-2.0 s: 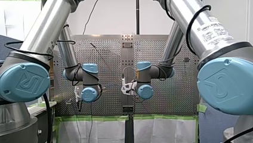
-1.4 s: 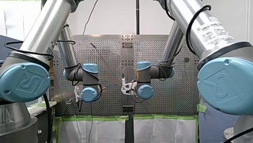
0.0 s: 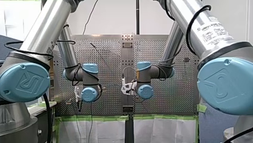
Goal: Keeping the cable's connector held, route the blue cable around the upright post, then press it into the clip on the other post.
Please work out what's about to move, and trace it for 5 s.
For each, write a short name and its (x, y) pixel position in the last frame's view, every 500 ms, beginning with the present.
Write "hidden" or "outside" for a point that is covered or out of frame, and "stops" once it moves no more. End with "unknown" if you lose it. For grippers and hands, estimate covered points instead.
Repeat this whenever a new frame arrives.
blue cable with connector: (91, 113) (91, 113) (91, 113) (91, 113) (91, 113) (91, 113) (91, 113) (91, 114) (92, 111) (94, 106) (93, 100)
robot's left gripper: (99, 87) (99, 87) (99, 87) (99, 87) (99, 87) (99, 87) (101, 87) (101, 90) (102, 88) (100, 79) (98, 65)
robot's right gripper: (136, 84) (136, 84) (136, 84) (136, 84) (136, 84) (135, 84) (135, 85) (138, 90) (138, 88) (133, 72) (130, 59)

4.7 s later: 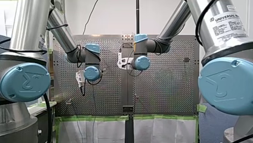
blue cable with connector: (94, 104) (92, 98) (90, 92) (86, 87) (84, 85) (81, 85) (78, 85) (75, 87) (77, 90) (81, 92) (86, 94)
robot's left gripper: (100, 74) (98, 59) (95, 43) (91, 27) (88, 23) (86, 26) (83, 31) (83, 38) (85, 45) (85, 47) (85, 49)
robot's right gripper: (131, 65) (130, 57) (128, 50) (124, 41) (122, 32) (120, 34) (119, 31) (120, 34) (120, 42) (121, 46) (120, 49)

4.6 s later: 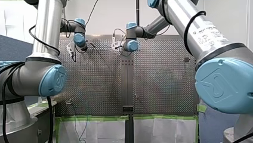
blue cable with connector: (82, 92) (87, 94) (91, 95) (94, 94) (92, 94) (93, 93) (93, 94) stops
robot's left gripper: (85, 47) (86, 51) (88, 56) stops
robot's right gripper: (121, 46) (120, 50) (121, 58) (122, 72) (123, 80) (125, 92) (126, 102) (130, 116) (137, 121) (143, 123) (146, 114)

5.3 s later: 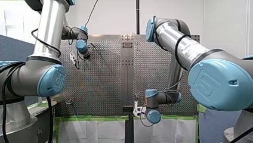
robot's right gripper: (147, 109) (150, 102) (151, 99) (152, 101) stops

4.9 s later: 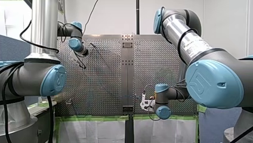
blue cable with connector: (94, 88) (94, 87) (94, 86) (94, 84) (94, 83) stops
robot's left gripper: (86, 52) (87, 50) (87, 47) (86, 40) (87, 35) (91, 34) (88, 35) (87, 36) (88, 36) (92, 38) (102, 44)

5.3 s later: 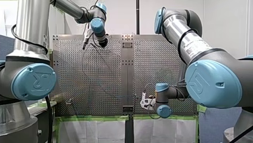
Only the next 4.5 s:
robot's left gripper: (106, 44) (106, 49) (104, 53) (101, 54) (100, 57) (97, 59) (97, 66) (97, 66) (97, 72) (98, 81)

